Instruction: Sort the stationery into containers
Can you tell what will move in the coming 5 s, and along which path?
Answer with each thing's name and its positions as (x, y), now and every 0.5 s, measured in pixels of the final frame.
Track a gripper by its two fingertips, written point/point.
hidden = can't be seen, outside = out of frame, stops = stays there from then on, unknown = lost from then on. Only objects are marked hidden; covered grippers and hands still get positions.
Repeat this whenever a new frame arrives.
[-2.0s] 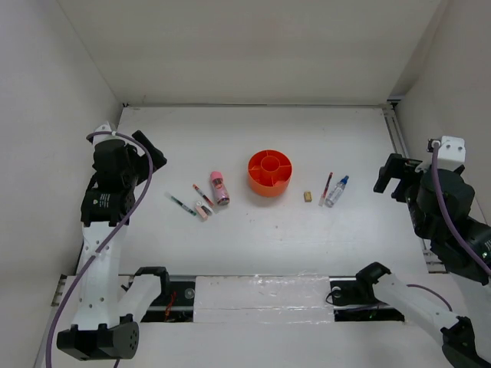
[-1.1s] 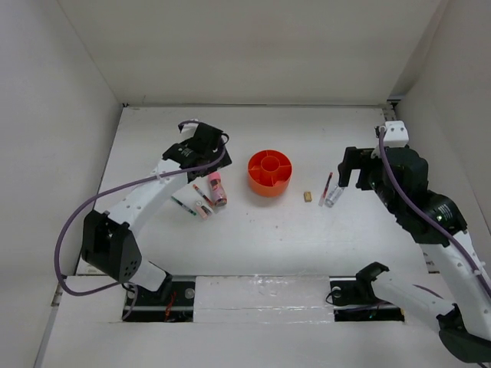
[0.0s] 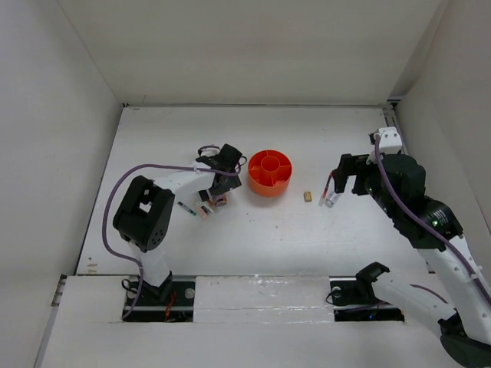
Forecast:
pink-capped marker tube: (219, 190) (222, 190) (220, 172) (223, 154) (234, 150) (245, 163) (247, 161) (271, 138) (281, 141) (276, 148) (273, 150)
robot's left gripper: (210, 196)/(231, 188) (217, 197)/(228, 192) (217, 195)/(227, 191) (211, 147)/(223, 143) (241, 169)/(249, 174) (246, 169)/(252, 178) (246, 167)/(252, 176) (223, 155)/(246, 164) (165, 171)/(192, 156) stops
robot's right gripper: (334, 170)/(366, 167) (333, 172)/(364, 168) (332, 172)/(363, 168) (319, 165)/(347, 158) (267, 155)/(284, 144) (246, 152)/(255, 139) (235, 156)/(239, 150) (263, 128)/(270, 124) (272, 132)/(282, 128) (268, 143)/(275, 139) (266, 141)/(274, 136)

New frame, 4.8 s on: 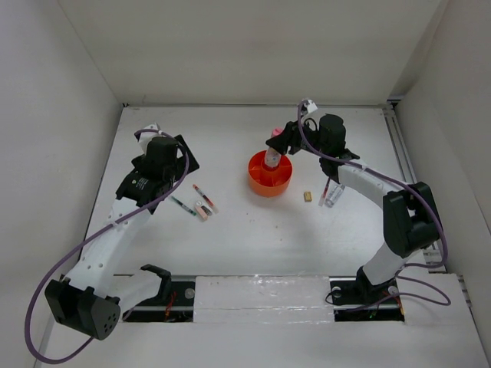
pink-capped marker tube: (274, 149) (272, 151) hidden (270, 165) stops
robot's left gripper: (163, 173)/(191, 160) (165, 172)/(193, 160) (166, 172)/(193, 159) (167, 180)/(194, 166) (169, 197)/(191, 178) (184, 196)/(207, 178) (189, 205)/(210, 190) (194, 207)/(208, 198) (196, 209)/(207, 202) (198, 207)/(205, 203) (197, 202)/(203, 198)
robot's right gripper: (266, 141)/(274, 137) (265, 144)/(272, 139) (258, 155)/(273, 142) (260, 145)/(281, 127) (269, 154)/(291, 138) (271, 159)/(293, 144) (271, 161)/(293, 146) (270, 164)/(291, 149) stops

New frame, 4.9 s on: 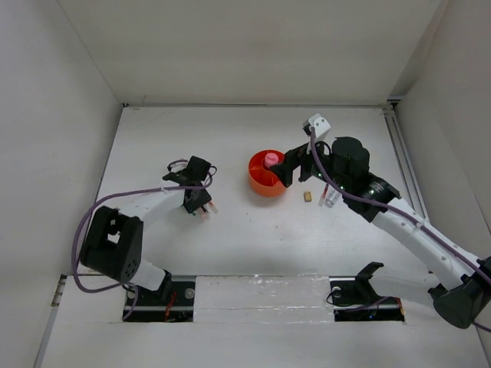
small pink and white stapler: (203, 210) (208, 174) (219, 155) (224, 149) (226, 147) (227, 146) (262, 133) (301, 127) (299, 135) (290, 140) (286, 143)
robot's left gripper: (197, 206)/(203, 202) (203, 167)/(210, 163) (215, 143)/(222, 140) (221, 143)/(227, 141) (223, 142)/(229, 140) (223, 143)/(229, 141) (203, 145)/(227, 135) (177, 161)/(204, 150) (174, 171)/(202, 162) stops
robot's right gripper: (270, 166)/(290, 151) (273, 166)/(293, 150) (246, 179)/(265, 160) (220, 166)/(242, 152) (219, 152)/(232, 146) (218, 152)/(225, 149) (249, 138)/(256, 134) (302, 134)/(309, 129) (296, 148)/(301, 143) (288, 150)/(293, 147) (281, 152)/(286, 148)

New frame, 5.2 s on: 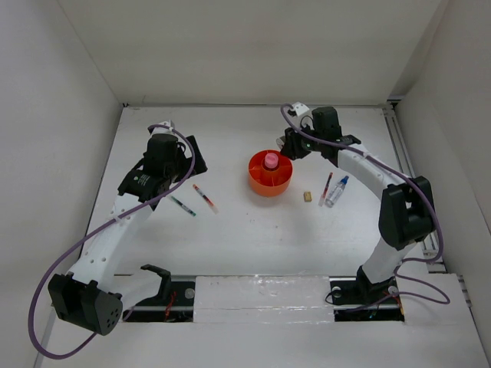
robot's right gripper: (280, 153)/(286, 149) (280, 156)/(286, 152) (278, 160)/(283, 156) (279, 162)/(284, 159) (279, 161)/(286, 157) (284, 157)/(295, 151) (299, 164)/(321, 159) (302, 186)/(319, 183) (301, 198)/(316, 196) (302, 197)/(312, 196) (303, 196)/(308, 196)

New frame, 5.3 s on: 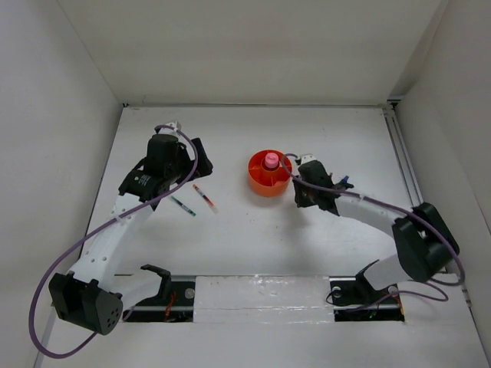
robot's left gripper: (184, 172)/(211, 165) (226, 175)/(244, 177) (232, 177)/(244, 181) (235, 177)/(241, 179) (239, 178)/(240, 178) (239, 177)/(240, 178) (234, 165)/(236, 165) (244, 144)/(246, 144) (253, 150)/(255, 150) (254, 158)/(256, 157) (253, 157)/(265, 154)
robot's right gripper: (296, 199)/(301, 198) (252, 192)/(254, 187) (237, 190)/(240, 183) (237, 184)/(240, 178) (236, 183)/(239, 177) (230, 185)/(241, 164) (241, 180)/(260, 155) (266, 180)/(289, 156) (281, 184)/(305, 161) (286, 186)/(310, 163) (288, 182)/(313, 161)

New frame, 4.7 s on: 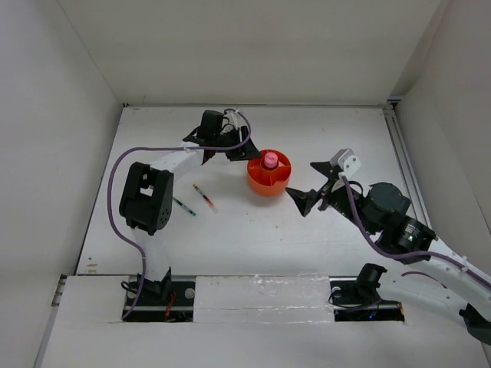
clear bottle with blue cap: hidden hidden (336, 192) (336, 192) hidden hidden (343, 192) (346, 183) (286, 160) (256, 160) (244, 160)
robot's left gripper: (253, 157)/(260, 156) (250, 150)/(267, 146) (222, 136)/(246, 127) (202, 153)/(229, 147) (202, 153)/(229, 148) (203, 153)/(230, 148) (201, 151)/(226, 146) (213, 152)/(236, 149) (238, 155)/(251, 162) (241, 160)/(252, 168) (242, 159)/(248, 163)
robot's right gripper: (286, 186)/(310, 163) (293, 175)/(322, 161) (328, 169)/(356, 176) (336, 175)/(359, 186) (326, 189)/(348, 199) (332, 194)/(348, 203) (337, 199)/(345, 204) (341, 185)/(350, 189) (283, 179)/(290, 175) (254, 179)/(259, 173) (237, 185)/(241, 178)

